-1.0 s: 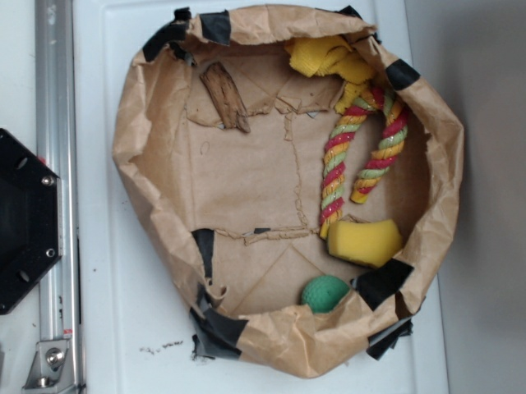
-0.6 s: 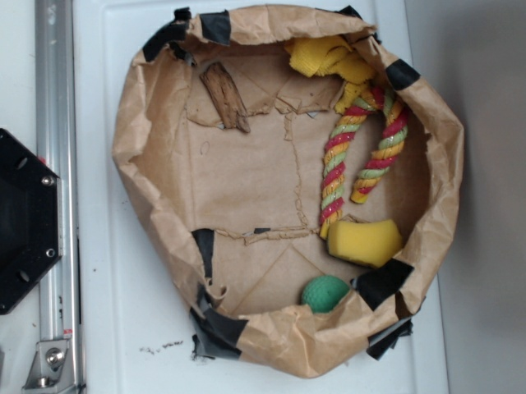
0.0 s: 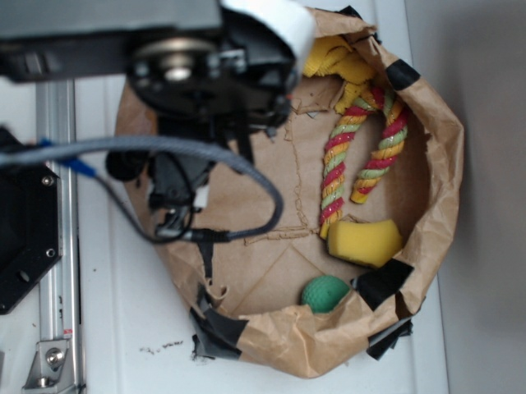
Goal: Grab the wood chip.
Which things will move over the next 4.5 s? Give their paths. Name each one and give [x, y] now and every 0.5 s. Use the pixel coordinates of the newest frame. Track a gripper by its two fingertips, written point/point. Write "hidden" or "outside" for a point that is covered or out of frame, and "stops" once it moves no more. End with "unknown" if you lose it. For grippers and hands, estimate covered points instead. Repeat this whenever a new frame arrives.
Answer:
black robot gripper: [168, 78]/[255, 94] [208, 80]/[275, 120] [200, 87]/[262, 127] [208, 98]/[264, 137] [214, 94]/[268, 134] [208, 92]/[261, 130] [206, 91]/[258, 124] [205, 88]/[254, 117] [202, 85]/[249, 113] [205, 85]/[250, 111]

